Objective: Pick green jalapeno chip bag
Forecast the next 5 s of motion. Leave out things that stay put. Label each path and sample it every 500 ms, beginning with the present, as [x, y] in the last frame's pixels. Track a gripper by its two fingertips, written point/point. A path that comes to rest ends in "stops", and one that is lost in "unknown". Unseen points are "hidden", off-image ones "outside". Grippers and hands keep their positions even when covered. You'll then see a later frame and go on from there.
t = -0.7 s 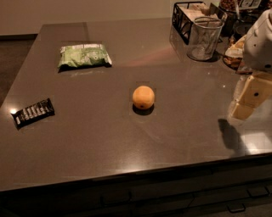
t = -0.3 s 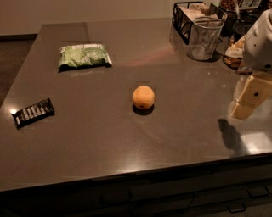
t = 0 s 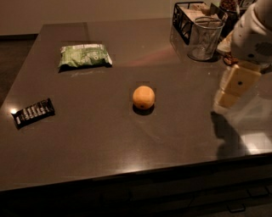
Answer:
green jalapeno chip bag: [85, 56] [85, 56] [85, 56] [85, 56] [85, 56] [85, 56] [85, 56] [83, 56] [79, 56] [75, 54] [76, 46]
white robot gripper with beige fingers: [219, 111]/[219, 49] [189, 90]/[201, 39] [154, 70]/[179, 31] [128, 63]/[154, 32] [108, 63]/[134, 36] [92, 66]/[120, 43] [84, 71]/[115, 52] [80, 73]/[110, 58] [82, 69]/[99, 55] [86, 60]/[91, 52] [88, 48]/[91, 40]

